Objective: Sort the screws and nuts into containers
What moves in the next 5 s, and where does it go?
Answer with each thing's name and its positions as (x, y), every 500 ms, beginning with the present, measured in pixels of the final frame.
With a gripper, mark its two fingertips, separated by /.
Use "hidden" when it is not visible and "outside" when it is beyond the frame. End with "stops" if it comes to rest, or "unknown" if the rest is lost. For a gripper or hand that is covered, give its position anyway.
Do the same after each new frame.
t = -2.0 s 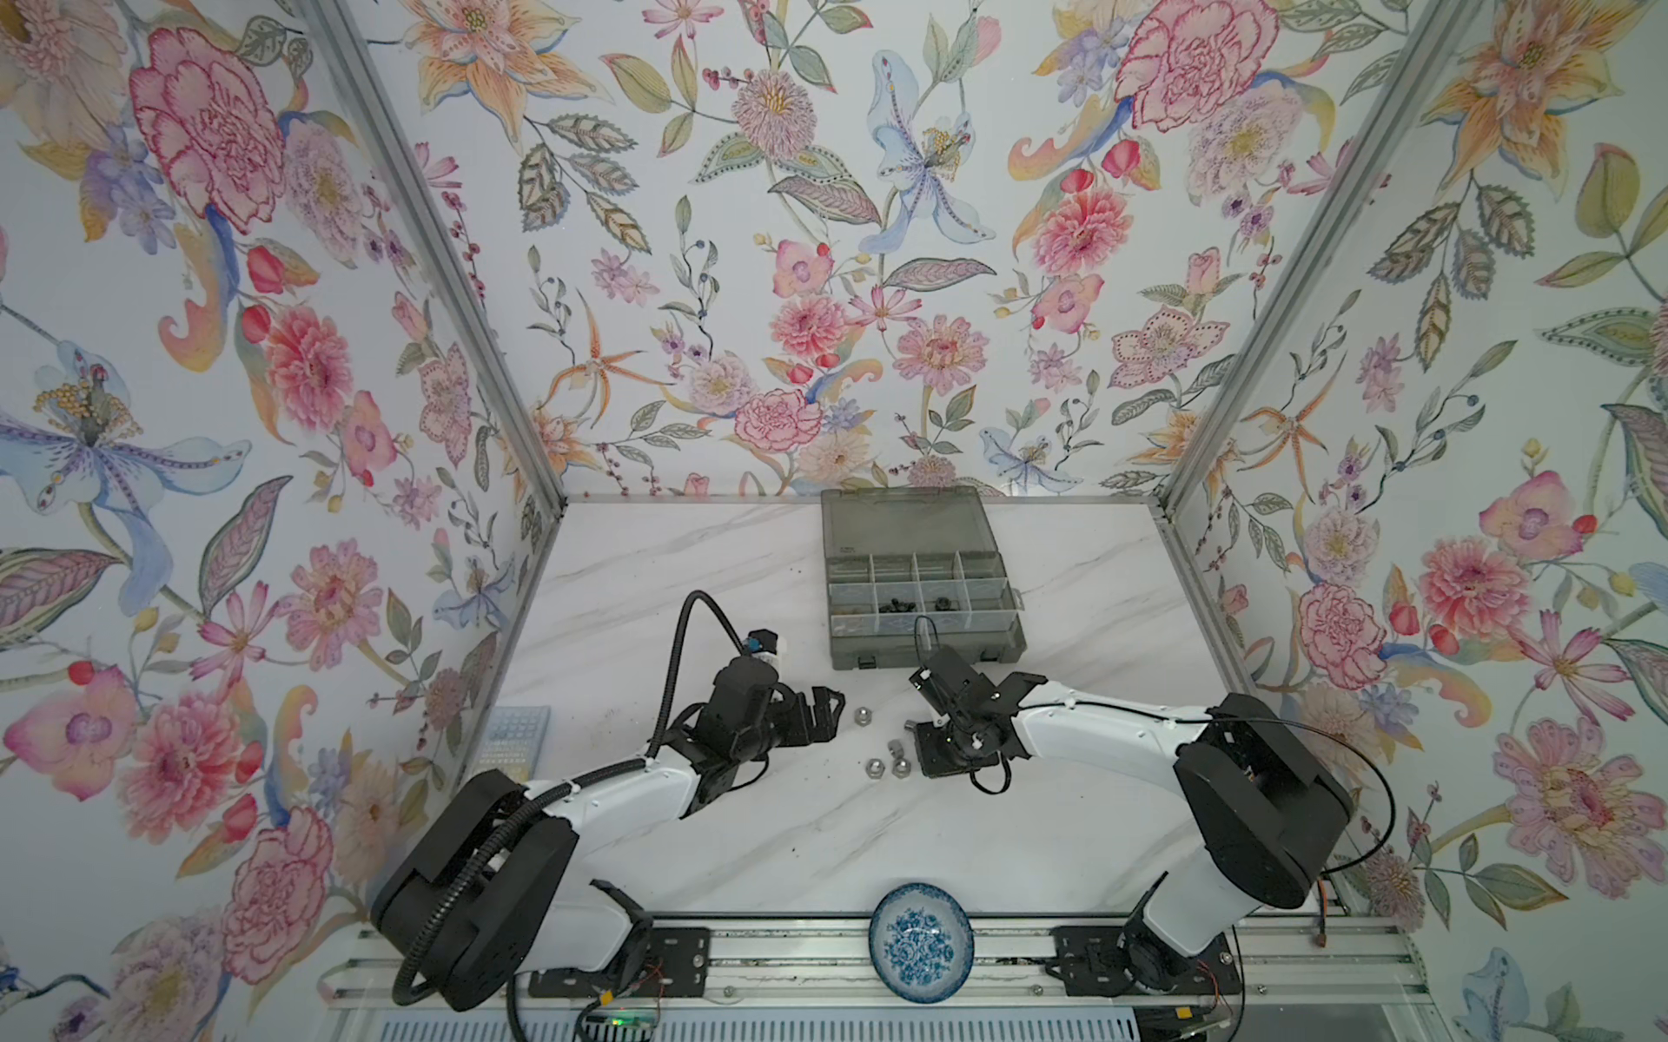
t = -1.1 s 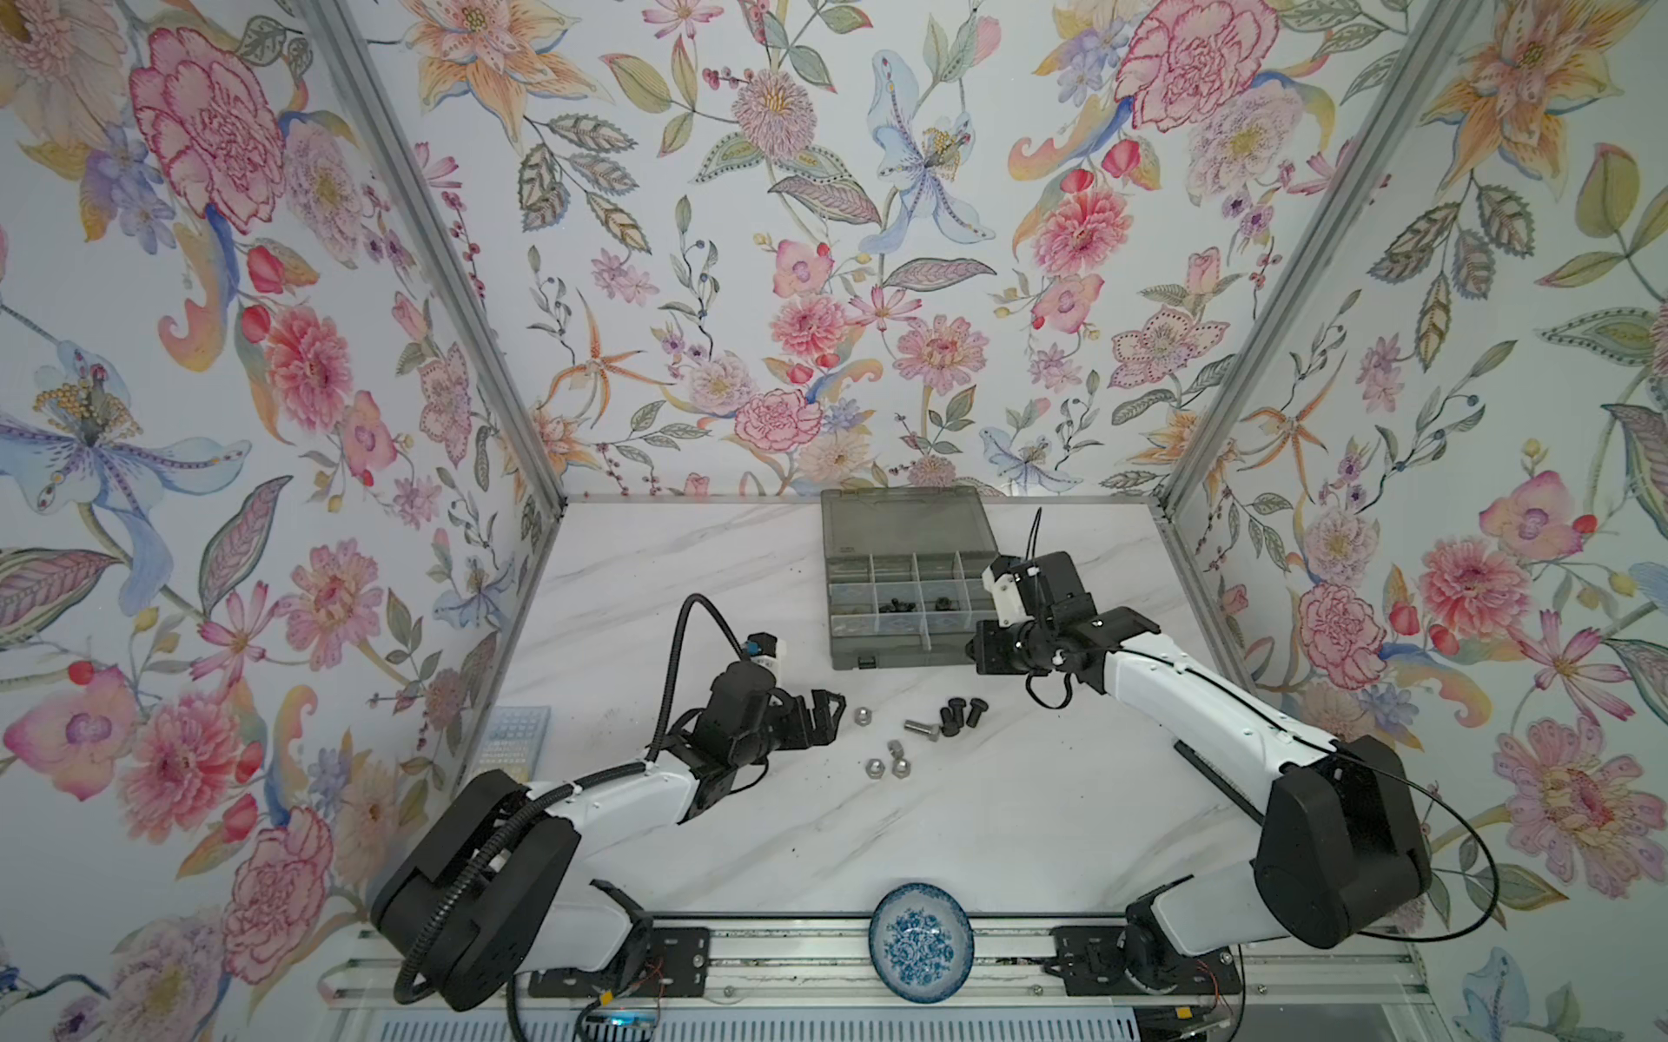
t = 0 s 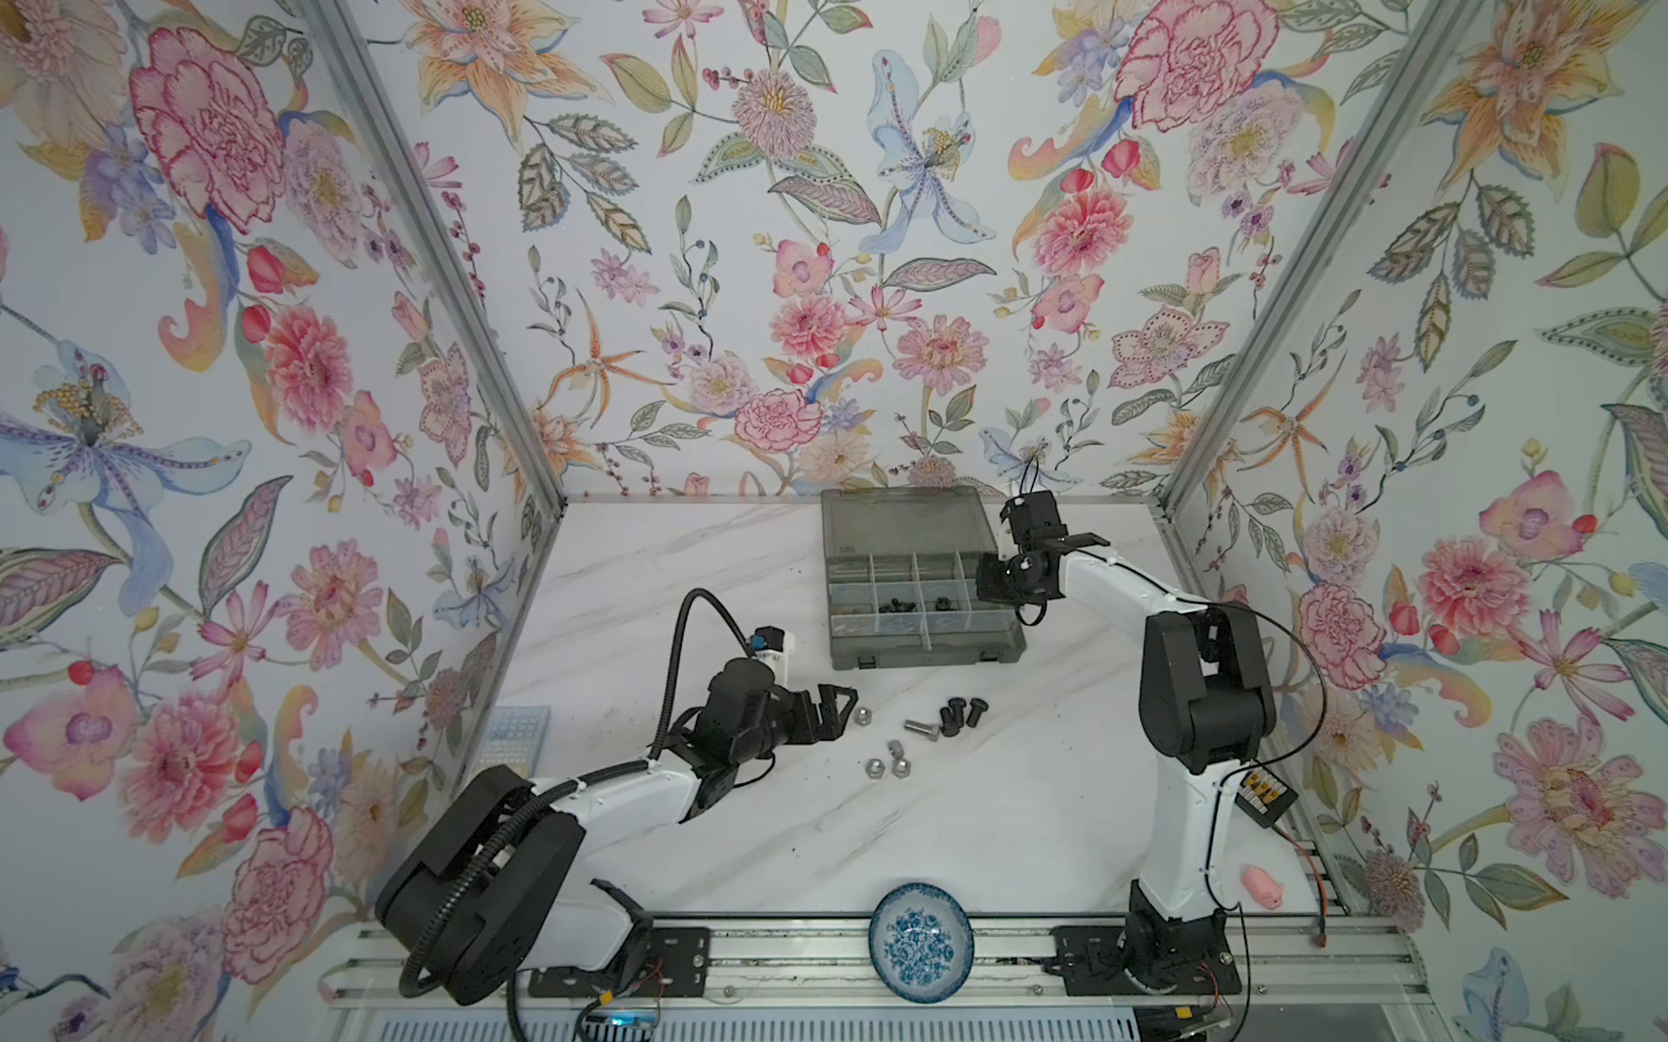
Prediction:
right gripper: (977, 576)/(983, 594) (967, 599)/(980, 620) (956, 623)/(977, 646) (929, 664)/(949, 687) (901, 704)/(922, 728) (879, 737)/(899, 760) (881, 737)/(899, 758) (884, 740)/(897, 757) (884, 740)/(897, 755) (946, 654)/(956, 672) (993, 578)/(998, 597)

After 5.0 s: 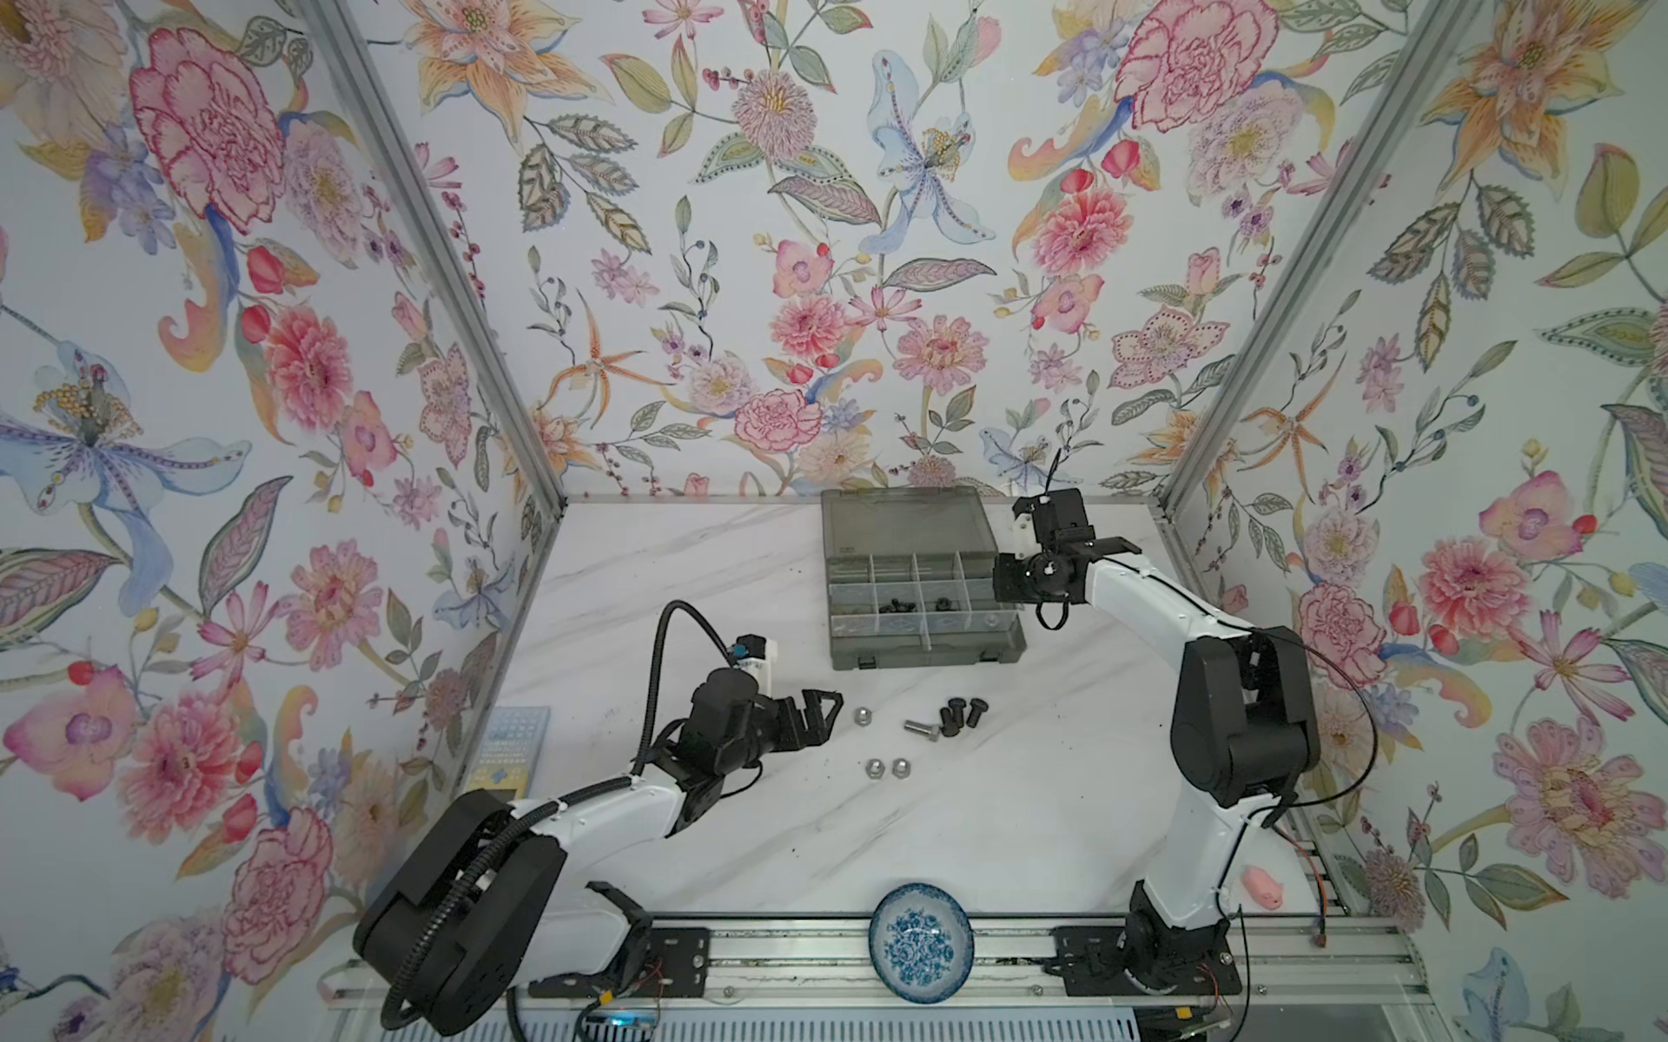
right gripper: (993, 578)/(998, 597) (983, 576)/(988, 594) (972, 576)/(983, 598) (936, 616)/(959, 640) (888, 674)/(914, 699) (856, 703)/(881, 729) (845, 708)/(869, 734) (844, 709)/(868, 735) (849, 713)/(866, 733) (850, 714)/(865, 732) (887, 676)/(900, 695)

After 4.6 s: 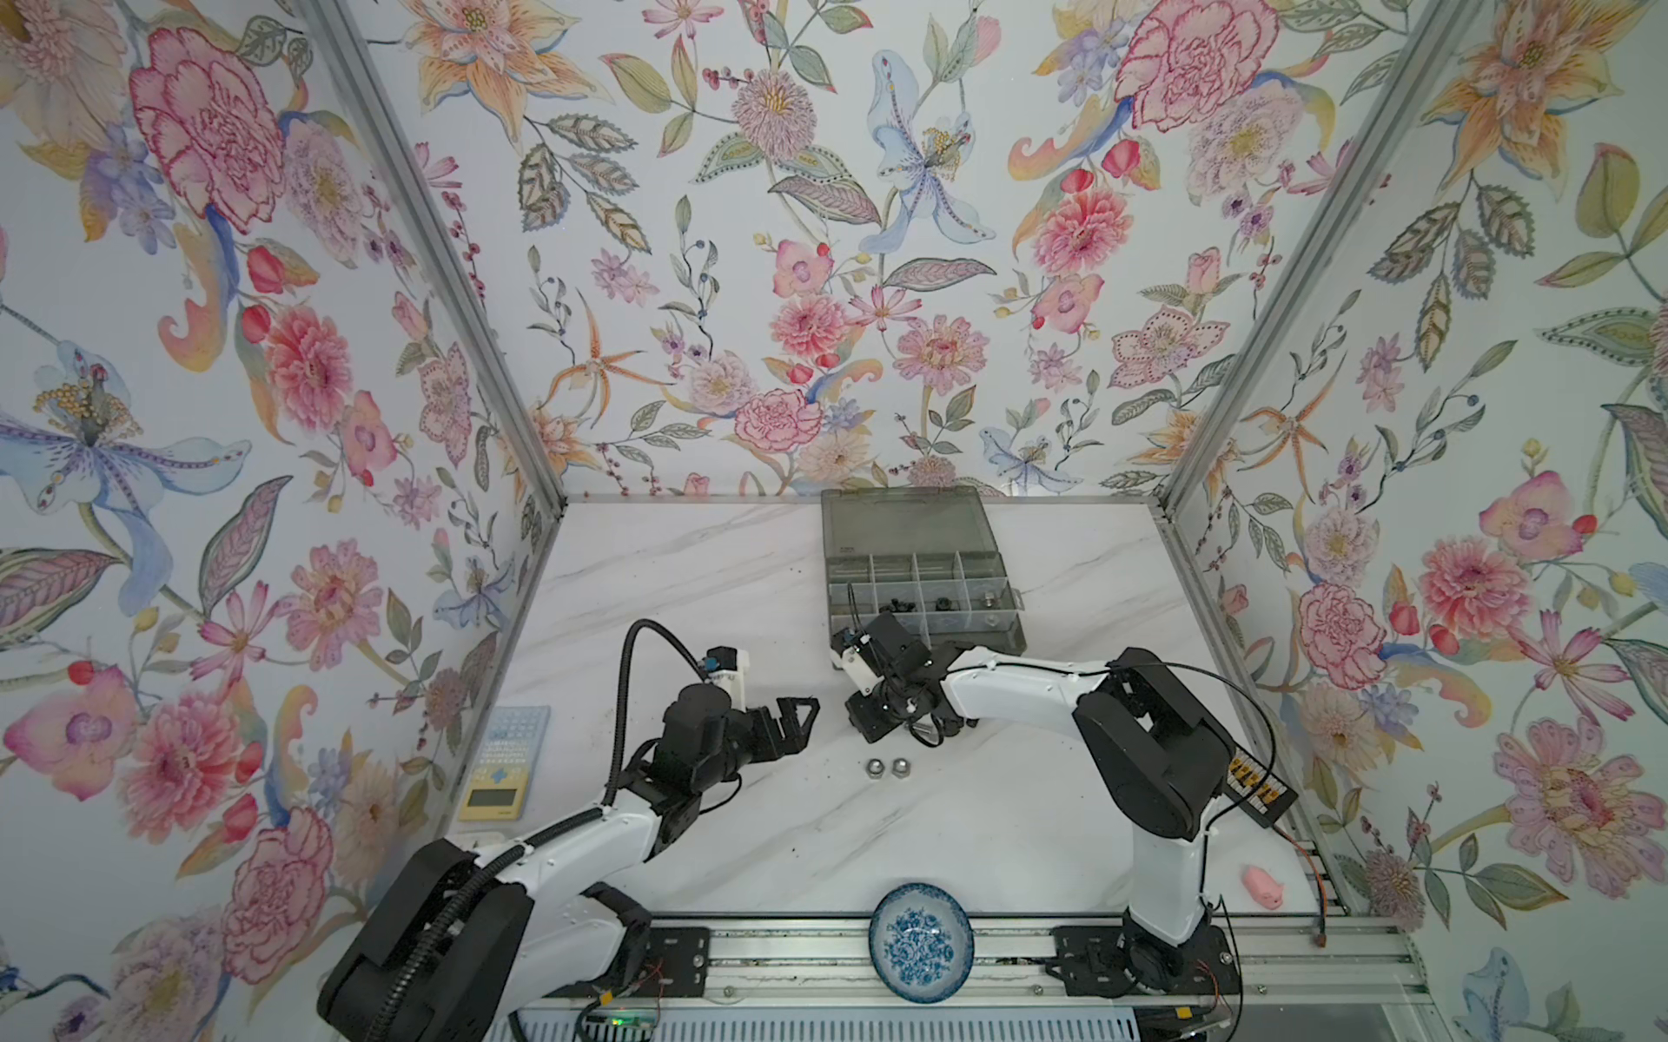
right gripper: (850, 714)/(865, 732) (896, 667)/(908, 685) (943, 621)/(951, 639) (977, 586)/(983, 605) (961, 600)/(975, 620) (946, 613)/(967, 636) (910, 689)/(936, 712) (887, 750)/(915, 772) (890, 762)/(915, 785) stops

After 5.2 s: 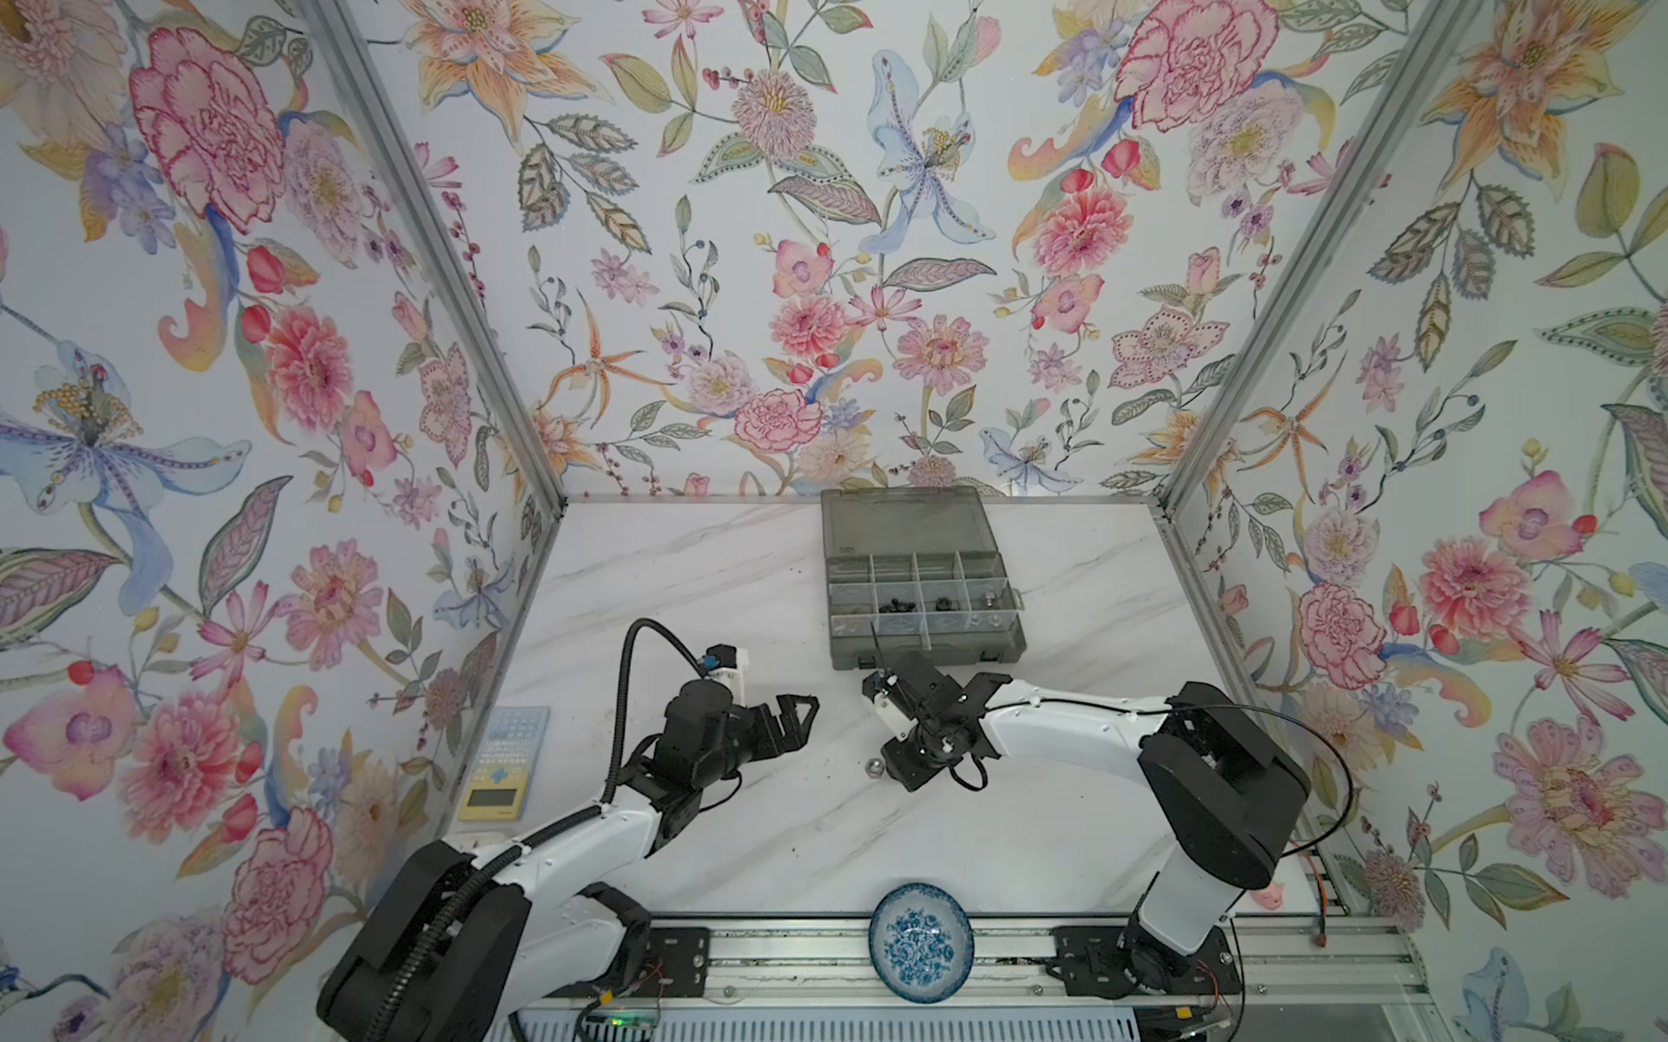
right gripper: (886, 763)/(907, 784) (889, 763)/(907, 784) (938, 672)/(954, 690) (968, 615)/(978, 633) (985, 585)/(991, 601) (981, 584)/(988, 604) (966, 588)/(983, 613) (917, 672)/(941, 696) (876, 732)/(899, 755) (863, 747)/(881, 772) (853, 756)/(869, 782)

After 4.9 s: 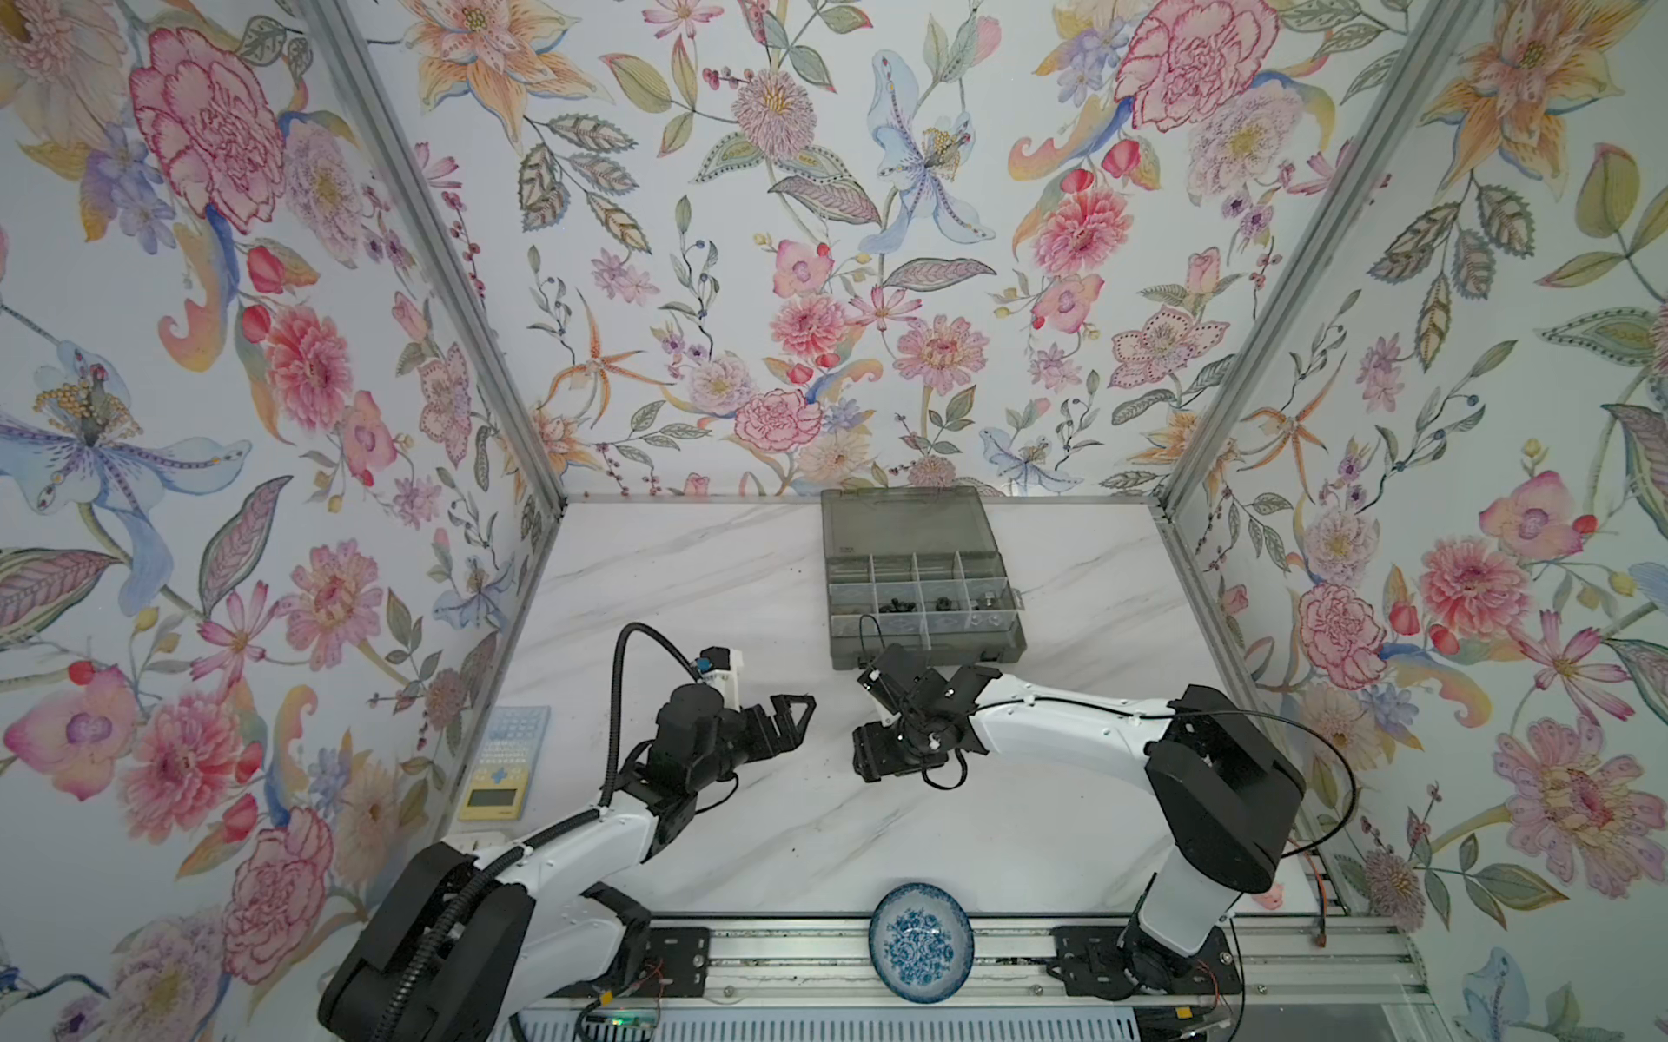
right gripper: (855, 755)/(871, 781) (848, 757)/(866, 785) (844, 758)/(863, 787) (844, 760)/(863, 789) (845, 765)/(862, 792) (847, 768)/(860, 792) (872, 728)/(885, 750) (959, 635)/(967, 654) (987, 590)/(992, 608) (985, 570)/(990, 589) (981, 573)/(986, 593)

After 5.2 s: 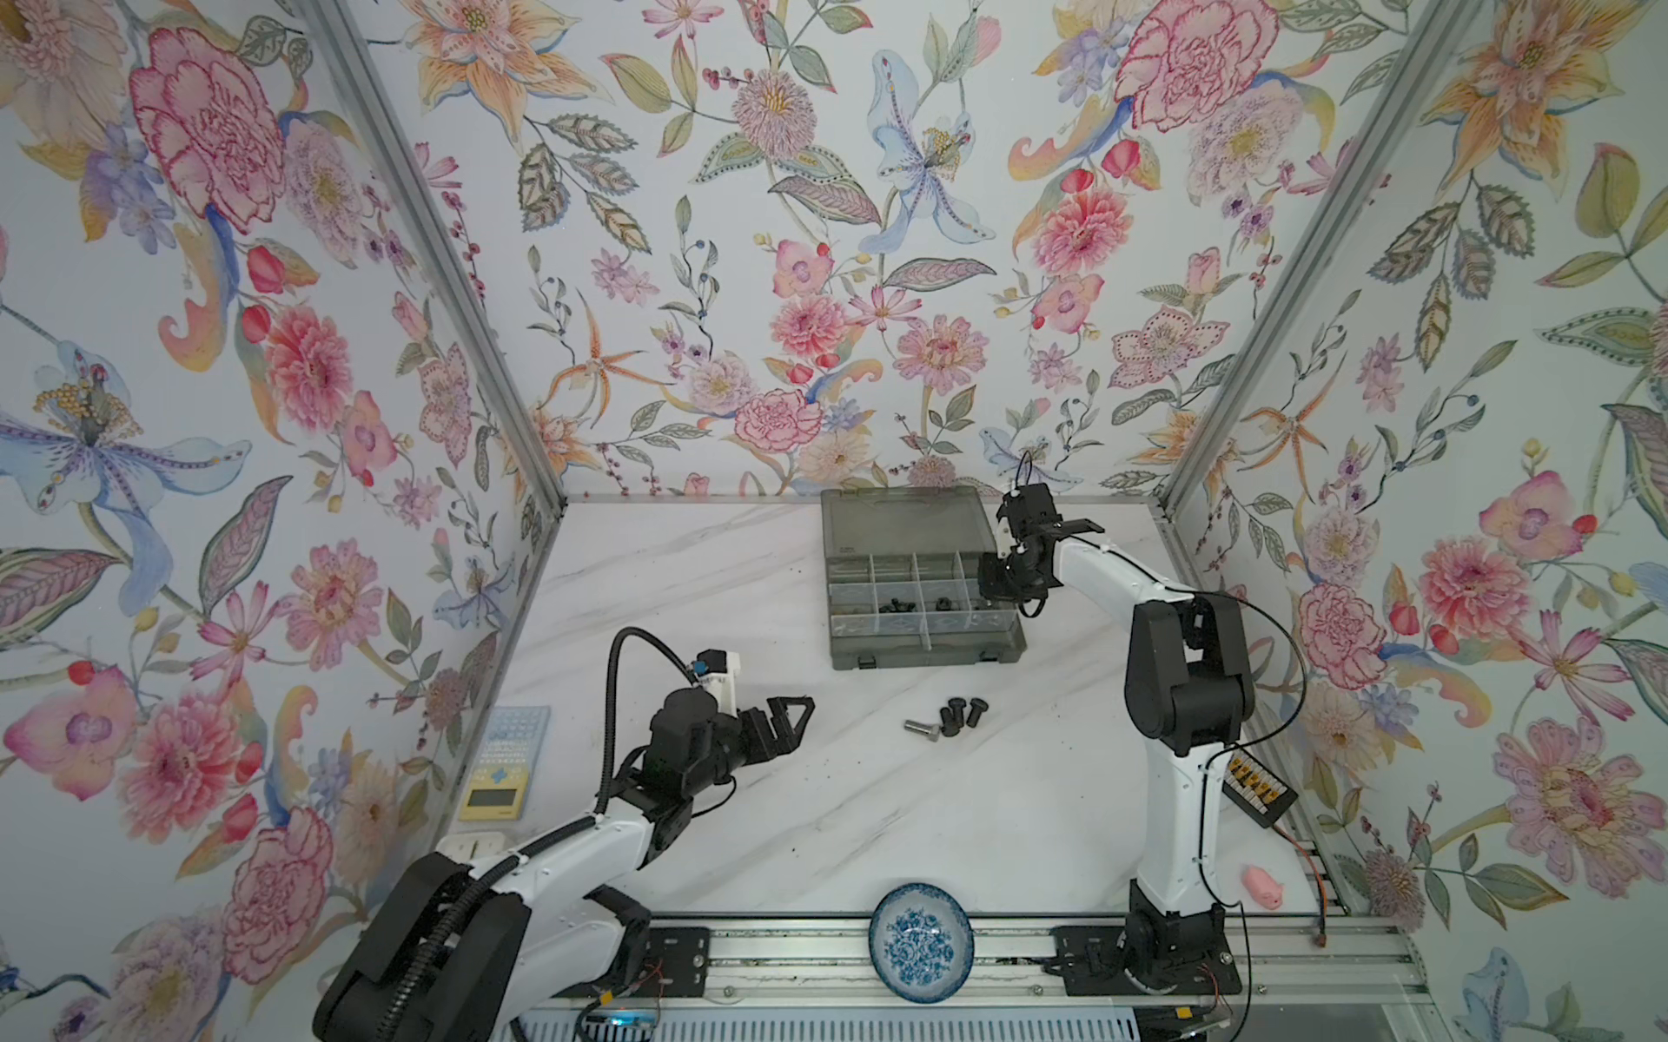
black bolt: (977, 711) (977, 711) (977, 711) (977, 711) (977, 711) (977, 711) (977, 711) (977, 711) (975, 711) (967, 659) hidden
right gripper: (980, 576)/(985, 597) (975, 565)/(985, 591) (976, 594)/(991, 617) (969, 661)/(983, 686) (968, 689)/(979, 715) (969, 692)/(978, 718) (968, 694)/(976, 720) (967, 698)/(972, 722) (964, 698)/(972, 719) (954, 643)/(964, 664) (932, 636)/(945, 656)

